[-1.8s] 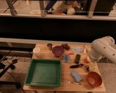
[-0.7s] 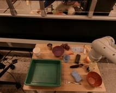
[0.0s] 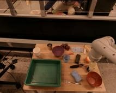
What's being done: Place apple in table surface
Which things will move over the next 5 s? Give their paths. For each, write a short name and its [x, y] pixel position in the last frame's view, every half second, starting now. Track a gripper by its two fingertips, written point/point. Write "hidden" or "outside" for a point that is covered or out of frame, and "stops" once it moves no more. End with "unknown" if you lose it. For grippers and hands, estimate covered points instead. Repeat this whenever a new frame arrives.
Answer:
robot's right gripper: [91, 68]/[87, 55] [91, 68]/[87, 55] [91, 68]/[87, 55] [91, 66]/[88, 53] [90, 62]/[87, 50] [89, 61]/[87, 49] [90, 61]/[88, 50] [90, 62]/[88, 51] [90, 62]/[89, 52] [91, 62]/[90, 52] [91, 62]/[90, 52]

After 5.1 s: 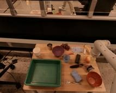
robot's right gripper: [91, 62]/[90, 52] [91, 62]/[90, 53] [90, 62]/[90, 53] [90, 62]/[90, 53] [90, 62]/[89, 53] [89, 63]/[89, 54] [89, 63]/[89, 54] [89, 63]/[89, 54] [89, 63]/[89, 54] [88, 63]/[88, 55] [88, 62]/[88, 56]

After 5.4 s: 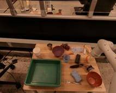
red-yellow apple: [88, 59] [90, 56] [92, 54] [92, 54] [91, 55] [90, 57] [88, 58] [87, 59] stops
robot's right gripper: [89, 61]/[88, 55] [91, 57]/[91, 53] [93, 54]/[93, 49] [92, 55]/[93, 49] [91, 56]/[91, 51] [90, 58]/[90, 53] [88, 59]/[88, 55] [88, 60]/[87, 55] [88, 61]/[87, 54] stops

